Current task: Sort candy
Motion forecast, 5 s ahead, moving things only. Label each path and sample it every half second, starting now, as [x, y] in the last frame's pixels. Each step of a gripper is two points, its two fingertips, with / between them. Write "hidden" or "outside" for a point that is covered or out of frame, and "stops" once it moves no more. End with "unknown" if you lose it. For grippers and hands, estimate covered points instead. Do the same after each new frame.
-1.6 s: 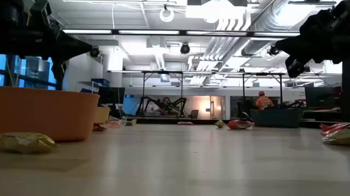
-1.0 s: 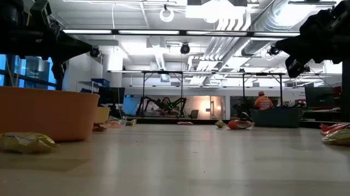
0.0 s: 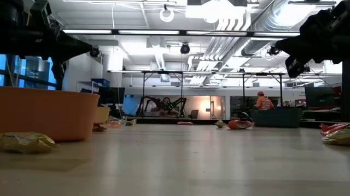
clear-wrapped orange candy: [114, 124] [114, 124] [114, 124] [114, 124] [114, 124] [114, 124] [115, 122] [113, 111] [104, 89] [91, 91] hidden
robot's left gripper: [93, 49]/[93, 49] [93, 48]/[93, 48] [91, 34]/[91, 34] [142, 11]/[142, 11] [128, 67]/[129, 64] [118, 104]/[117, 105] [117, 123]/[113, 128] [109, 118]/[109, 119] [98, 89]/[98, 90] [82, 94]/[87, 96] [76, 93]/[84, 93]
robot's right gripper: [276, 47]/[276, 47] [276, 47]/[276, 48] [276, 47]/[276, 48] [281, 26]/[281, 26] [251, 16]/[251, 16] [219, 45]/[221, 51] [216, 47]/[219, 54] stops

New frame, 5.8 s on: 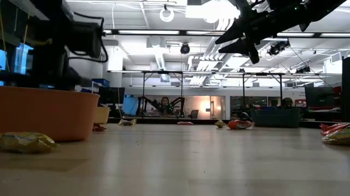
robot's left gripper: [36, 118]/[53, 119] [30, 128]/[44, 129] [92, 87]/[94, 87] [84, 93]/[88, 93] [89, 87]/[95, 86] [14, 82]/[18, 80] outside outside outside [42, 80]/[42, 80] [98, 76]/[99, 76]

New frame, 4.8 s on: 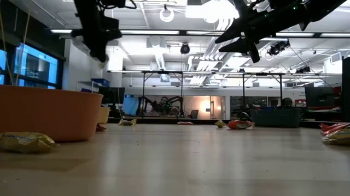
robot's left gripper: [104, 62]/[104, 62] [87, 93]/[90, 93] [76, 71]/[81, 70] [24, 55]/[19, 52] outside outside outside [65, 55]/[65, 55] [96, 84]/[97, 84] [86, 95]/[92, 95] [91, 71]/[97, 65]

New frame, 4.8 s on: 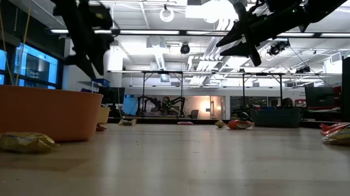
red wrapped candy: [94, 127] [94, 127] [96, 127] [90, 95] [57, 57] [19, 71] hidden hidden hidden hidden hidden
red wrapped candy: hidden hidden hidden hidden hidden hidden hidden hidden [50, 70] [44, 47] hidden
robot's left gripper: [95, 79]/[102, 75] [92, 92]/[92, 90] [94, 130]/[90, 134] [96, 104]/[96, 104] [31, 41]/[30, 41] [27, 89]/[21, 83] [28, 110]/[18, 111] [19, 134]/[9, 135] [33, 102]/[32, 102] [30, 73]/[28, 68] outside
robot's right gripper: [216, 48]/[219, 55] [216, 47]/[219, 55] [216, 47]/[219, 55] [216, 47]/[219, 55] [216, 47]/[219, 54] [211, 26]/[213, 36] [210, 12]/[211, 23] [210, 13]/[212, 24] [210, 13]/[212, 24] [211, 17]/[212, 28] [211, 19]/[212, 29]

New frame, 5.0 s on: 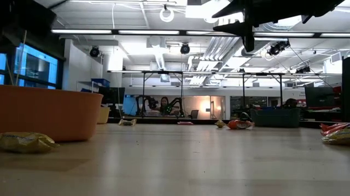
orange plastic bin: [48, 114] [48, 114] [51, 114] [51, 114] [51, 114] [51, 114] [51, 114] [40, 115] [36, 115] stops
yellow wrapped candy: [27, 143] [27, 143] [28, 143] [28, 143] [28, 143] [28, 143] [28, 143] [28, 143] [28, 143] [30, 138] [37, 103]
robot's left gripper: outside outside outside [0, 63]/[0, 63] [14, 80]/[13, 77] [77, 24]/[65, 2] [57, 73]/[57, 73] [40, 108]/[40, 108] [39, 78]/[30, 71] [48, 141]/[12, 143] [50, 94]/[48, 94]
robot's right gripper: [211, 19]/[212, 29] [211, 19]/[213, 30] [211, 19]/[213, 30] [211, 19]/[213, 30] [211, 19]/[213, 30] [211, 19]/[213, 30] [212, 23]/[213, 33] [212, 23]/[213, 33] [212, 23]/[214, 34] [214, 31]/[216, 41] [214, 31]/[216, 41]

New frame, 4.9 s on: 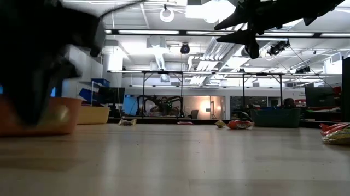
yellow wrapped candy: [37, 118] [36, 42] hidden hidden hidden hidden hidden hidden hidden hidden hidden
red wrapped candy: hidden hidden hidden hidden hidden hidden hidden [43, 42] [35, 78] hidden hidden
robot's left gripper: [39, 121]/[36, 121] [38, 51]/[37, 50] [14, 73]/[14, 64] outside outside outside outside [42, 64]/[42, 64] [50, 81]/[50, 81] [62, 81]/[65, 78] [127, 45]/[133, 34]
robot's right gripper: [214, 31]/[216, 41] [214, 31]/[216, 41] [214, 31]/[216, 41] [216, 36]/[218, 46] [221, 48]/[224, 57] [226, 55]/[229, 64] [226, 55]/[229, 64] [226, 55]/[229, 63] [222, 50]/[225, 59] outside/[215, 10] [230, 54]/[235, 59]

